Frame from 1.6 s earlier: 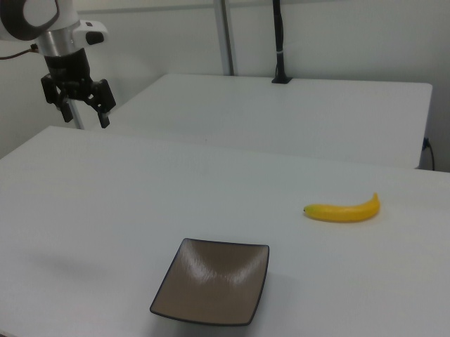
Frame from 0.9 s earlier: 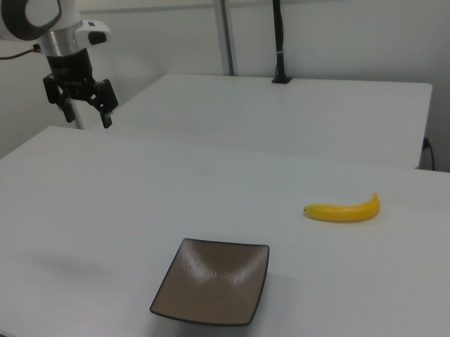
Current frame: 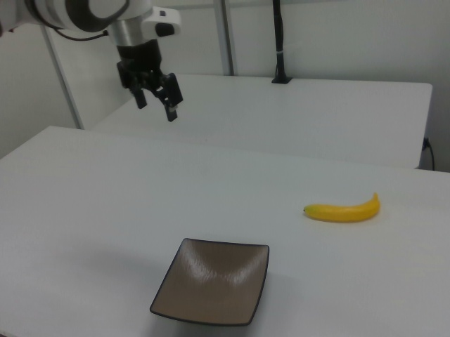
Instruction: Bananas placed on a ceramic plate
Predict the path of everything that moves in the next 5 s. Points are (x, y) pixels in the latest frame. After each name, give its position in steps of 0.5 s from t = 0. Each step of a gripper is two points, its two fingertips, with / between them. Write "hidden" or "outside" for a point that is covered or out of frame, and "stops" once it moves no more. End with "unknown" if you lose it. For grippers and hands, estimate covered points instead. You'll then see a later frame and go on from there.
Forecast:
yellow banana: (345, 212) (345, 212) (345, 212) (345, 212) (345, 212) (345, 212) (345, 212) (345, 212) (344, 208) (341, 195) (338, 181)
gripper: (172, 120)/(144, 109) (234, 133)/(216, 114) (295, 151)/(280, 127) (336, 158)/(320, 132) (358, 190)/(342, 163) (356, 207)/(339, 182) (350, 218)/(333, 194) (352, 220)/(336, 198) (351, 219)/(339, 204) (349, 216)/(342, 209) (352, 197)/(345, 189)

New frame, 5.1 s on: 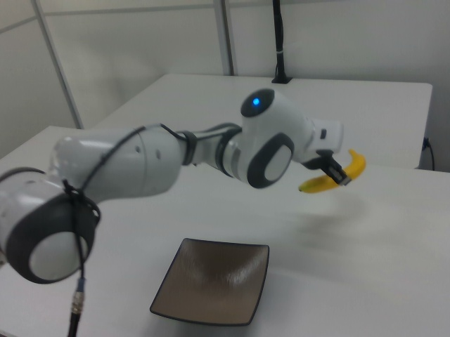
yellow banana: (337, 177) (288, 184) (238, 192) (201, 206) (200, 241) (200, 268) hidden hidden hidden hidden (201, 292)
gripper: (349, 184)/(342, 176) (310, 156)/(303, 148) (247, 171)/(240, 163) (210, 220)/(205, 210) (207, 267)/(204, 254) (209, 288)/(209, 274) (206, 295)/(208, 280) (209, 297)/(210, 282) (208, 303)/(209, 280) (204, 274)/(193, 236) (188, 196)/(166, 173)

